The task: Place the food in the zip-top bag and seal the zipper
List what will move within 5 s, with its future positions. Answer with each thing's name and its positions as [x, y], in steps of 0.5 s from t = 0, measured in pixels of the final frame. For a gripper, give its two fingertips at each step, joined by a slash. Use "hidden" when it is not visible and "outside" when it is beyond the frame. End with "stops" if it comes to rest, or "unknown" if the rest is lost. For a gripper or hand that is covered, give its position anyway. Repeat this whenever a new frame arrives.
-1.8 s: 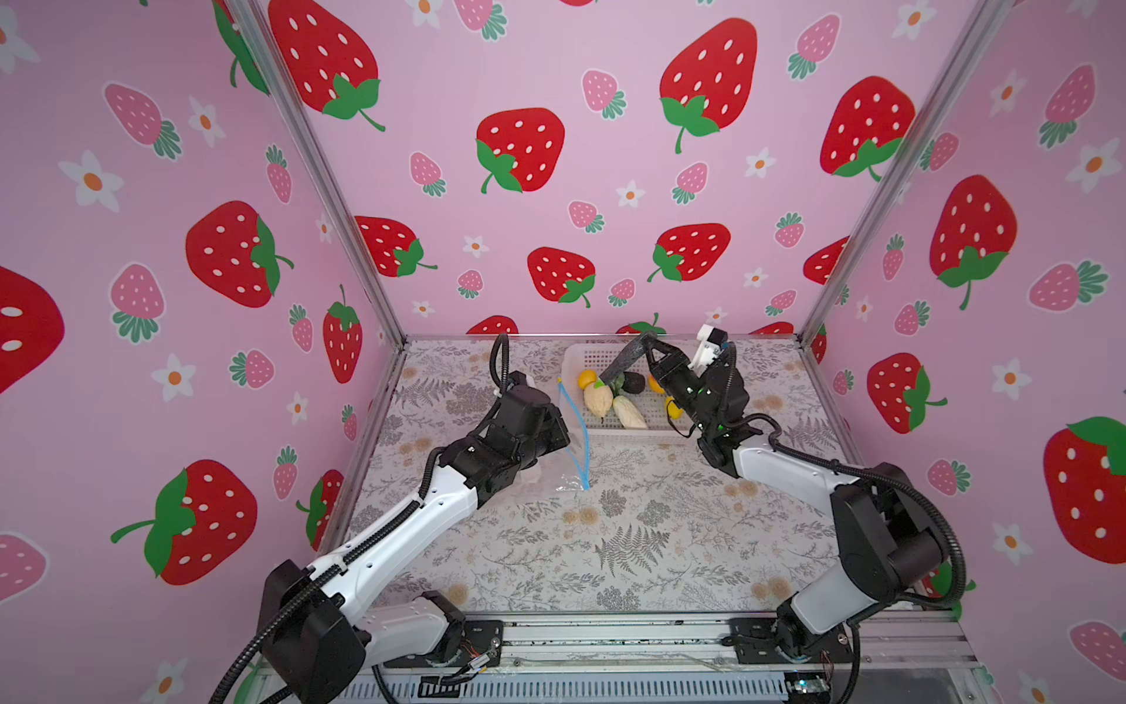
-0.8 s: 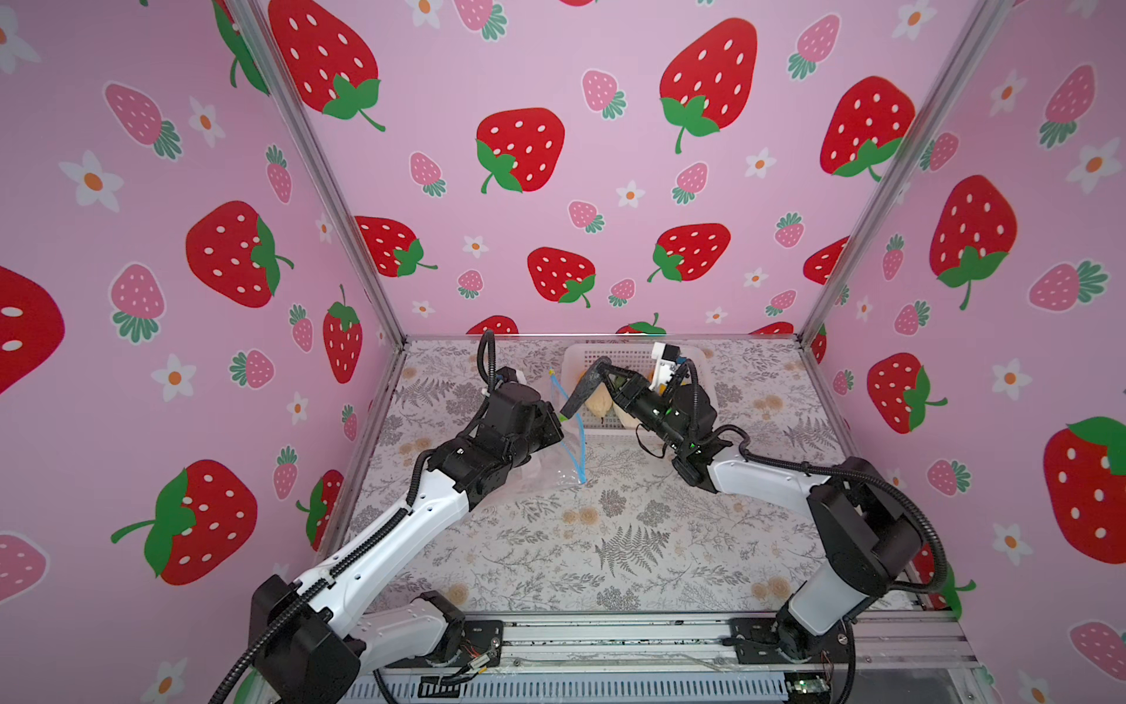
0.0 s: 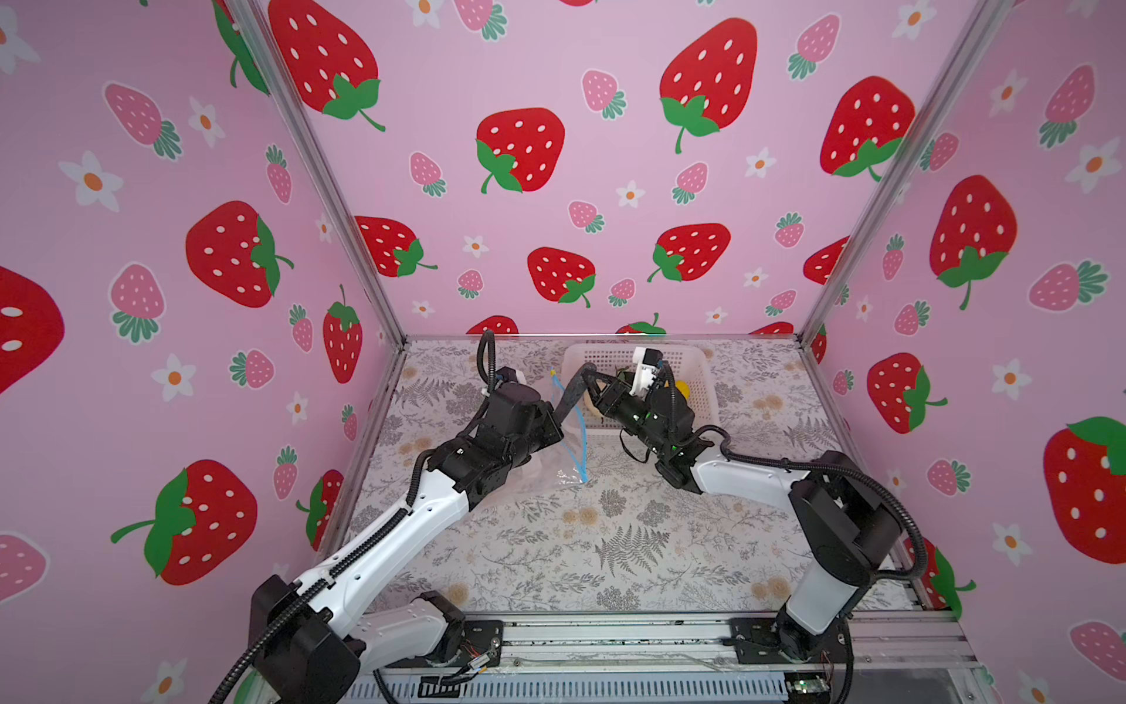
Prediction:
long dark eggplant: [570, 396] [524, 463] stops
robot's right gripper: [584, 372]/[590, 375] [581, 374]/[589, 378] [576, 369]/[586, 373] [578, 354]/[593, 356] [582, 359]/[601, 356] [584, 366]/[604, 360] [585, 376]/[607, 369] [584, 386]/[611, 376] [585, 395]/[609, 386] [586, 394]/[607, 386] [589, 372]/[611, 364]

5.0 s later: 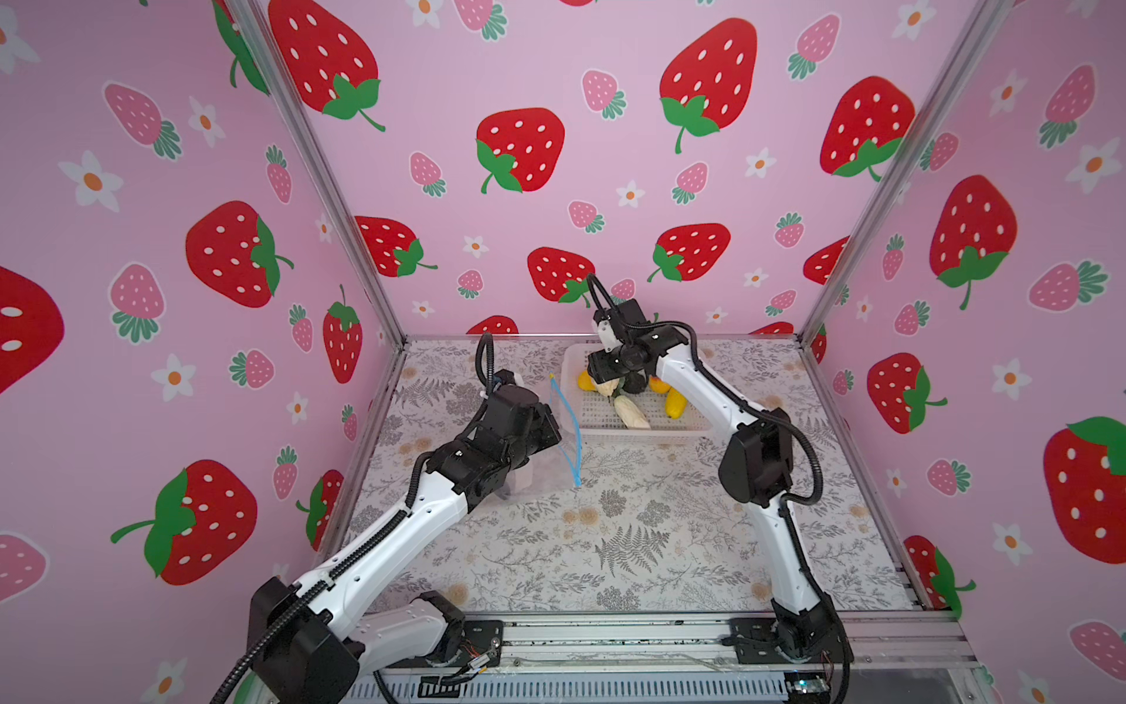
beige pear: [605, 380] [613, 396] [597, 412] [582, 413] [579, 425] [576, 429] [575, 429] [572, 435] [519, 461] stops
robot's right gripper: [589, 372]/[611, 364] [601, 384]/[622, 378] [587, 401]/[604, 398] [570, 395]/[586, 393] [570, 411]/[587, 410] [566, 415]/[583, 414] [566, 414]/[586, 414] [565, 414]/[586, 413] [564, 414]/[585, 413] [568, 405]/[591, 402] [603, 378]/[628, 371]

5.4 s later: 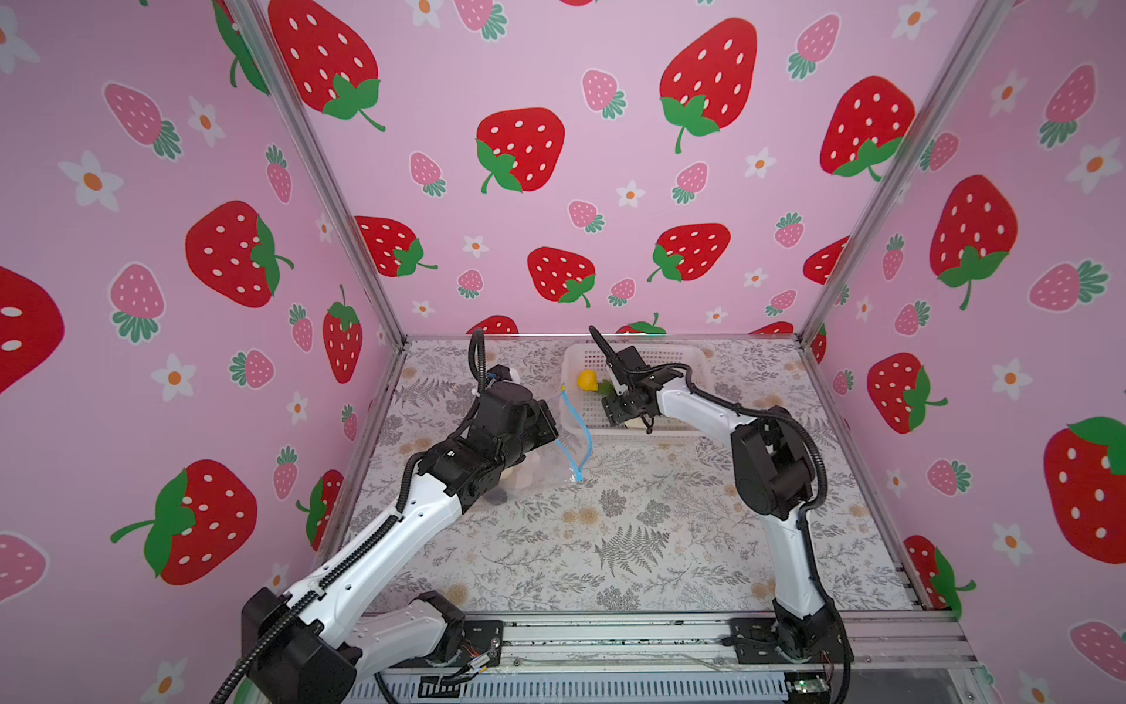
white radish with green leaves: [625, 405] [625, 406] [625, 407] [626, 405] [626, 398] [627, 381] [625, 361] [611, 356] [593, 365] [575, 375] [559, 406]
robot's right gripper: [611, 412]/[636, 402] [612, 407]/[633, 399] [612, 404]/[629, 398] [613, 402]/[629, 397] [617, 390]/[632, 386] [620, 378]/[635, 376] [618, 353]/[629, 355] [604, 347]/[613, 350] [578, 363]/[586, 367] [567, 368]/[576, 372] [566, 366]/[575, 371]

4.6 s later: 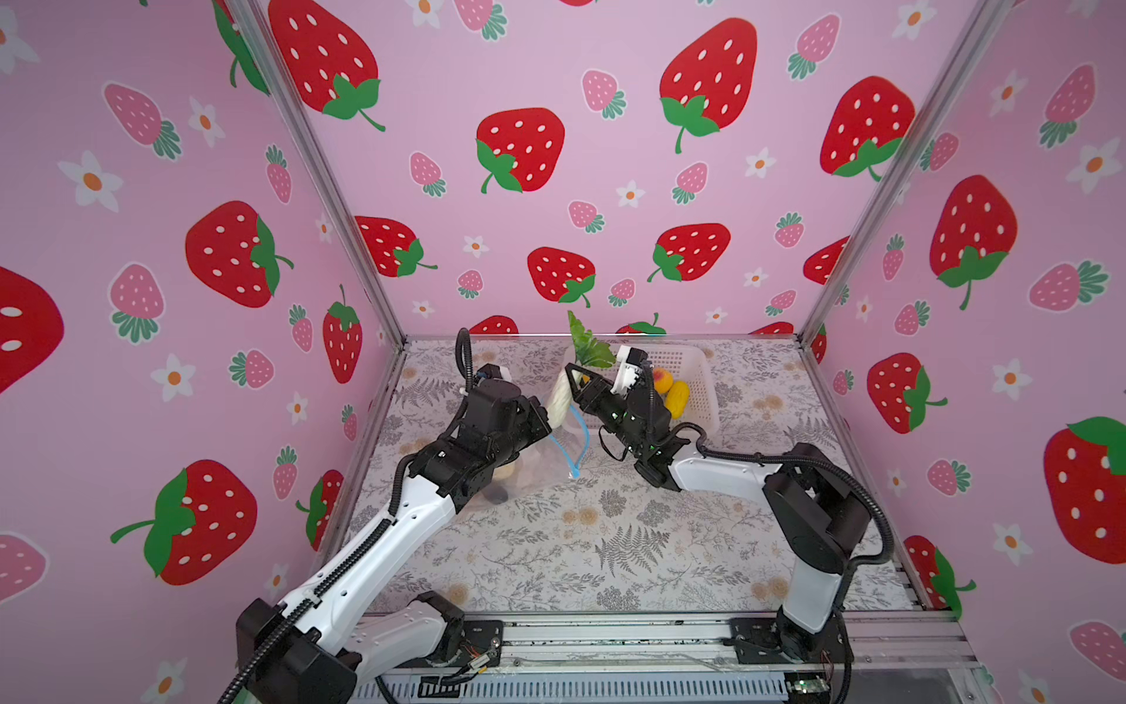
white radish with green leaves: [572, 377] [556, 413] [540, 450] [538, 457] stops
robot's right gripper: [568, 366]/[576, 371] [566, 367]/[576, 372] [564, 370]/[576, 377] [564, 369]/[579, 373] [600, 356]/[621, 355] [632, 367]/[654, 365] [623, 369]/[647, 364] [617, 382]/[643, 374] stops

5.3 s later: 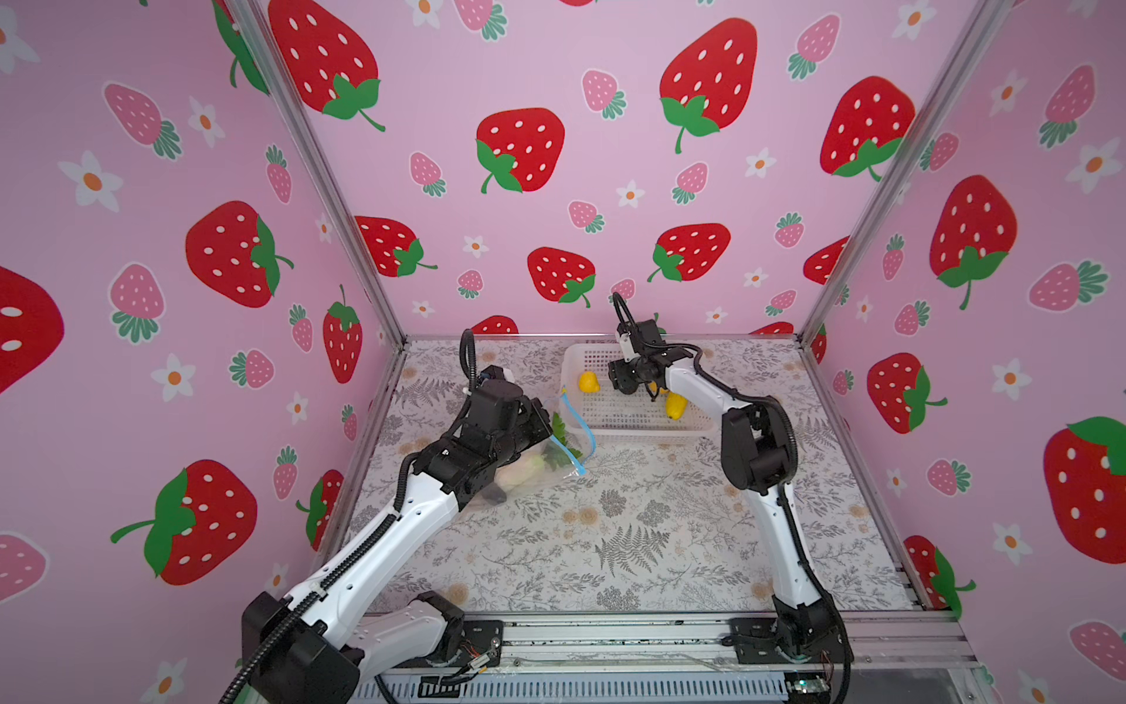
dark avocado: [625, 382] [625, 384] [625, 384] [625, 384] [626, 384] [626, 379] [624, 373] [605, 390] [578, 415] [564, 427] [562, 429]
robot's right gripper: [611, 375]/[634, 369] [612, 378]/[630, 373] [613, 377]/[630, 373] [615, 367]/[633, 363] [615, 385]/[634, 380] [616, 383]/[634, 378] [617, 373]/[634, 369] [593, 389]/[609, 383] [568, 420]/[581, 411] [555, 433]/[568, 425] [553, 436]/[568, 428]

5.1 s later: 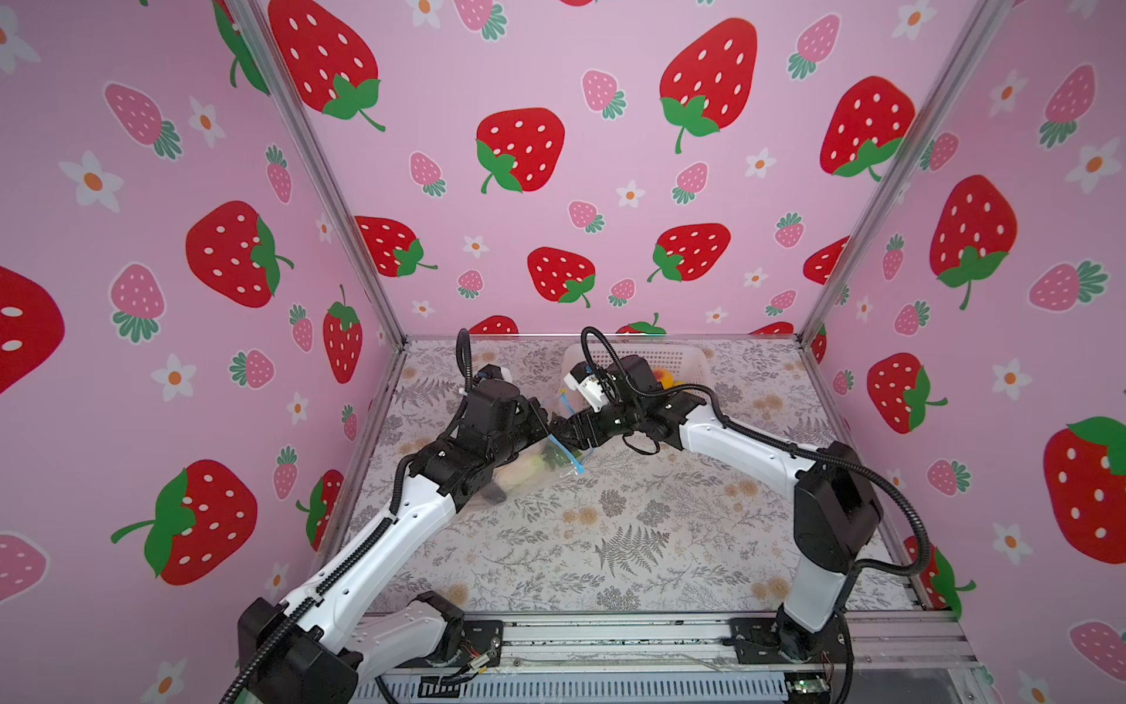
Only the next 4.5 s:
dark avocado: [561, 429] [551, 463] stops
orange-red peach: [662, 382] [662, 382] hidden hidden hidden hidden hidden [653, 378] [650, 379] [613, 411]
robot's right gripper: [553, 437]/[568, 428] [553, 437]/[568, 428] [565, 426]/[582, 415] [619, 389]/[643, 380] [651, 385]/[677, 378] [645, 382]/[671, 375] [643, 382]/[664, 376] [641, 382]/[660, 377] [639, 375]/[658, 372] [604, 407]/[619, 401]

